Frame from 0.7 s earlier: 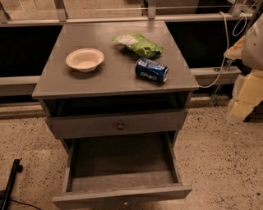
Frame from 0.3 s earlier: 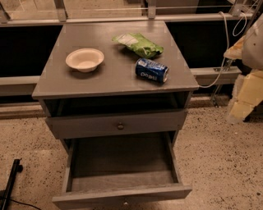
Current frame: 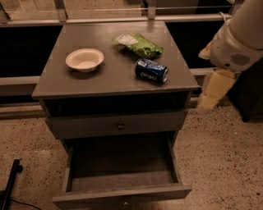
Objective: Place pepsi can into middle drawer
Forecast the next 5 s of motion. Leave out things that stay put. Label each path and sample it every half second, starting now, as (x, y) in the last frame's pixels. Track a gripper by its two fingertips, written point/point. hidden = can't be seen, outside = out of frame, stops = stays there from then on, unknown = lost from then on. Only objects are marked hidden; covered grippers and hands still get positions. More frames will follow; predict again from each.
blue pepsi can: (152, 70) (152, 70) (152, 70) (152, 70) (152, 70) (152, 70) (151, 71) (152, 87) (153, 105) (154, 129) (155, 137)
robot gripper with yellow fingers: (203, 111)/(202, 94) (175, 94)/(175, 79) (159, 86)/(161, 71) (149, 82)/(152, 66) (147, 81)/(151, 64) (149, 81)/(153, 64) (150, 81)/(155, 64) (153, 99)/(157, 76) (155, 117)/(157, 94) (156, 141)/(158, 119) (157, 148)/(159, 127)

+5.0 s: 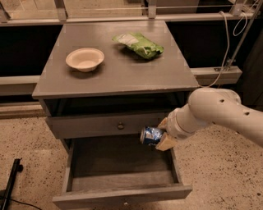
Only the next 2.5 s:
blue pepsi can: (155, 137) (167, 155) (161, 160) (152, 157) (151, 156) (151, 155)
robot gripper with yellow fingers: (157, 148)/(159, 127) (169, 166)/(171, 147) (164, 169)/(165, 151) (155, 166)/(155, 148) (154, 165)/(155, 146) (153, 163)/(155, 145)

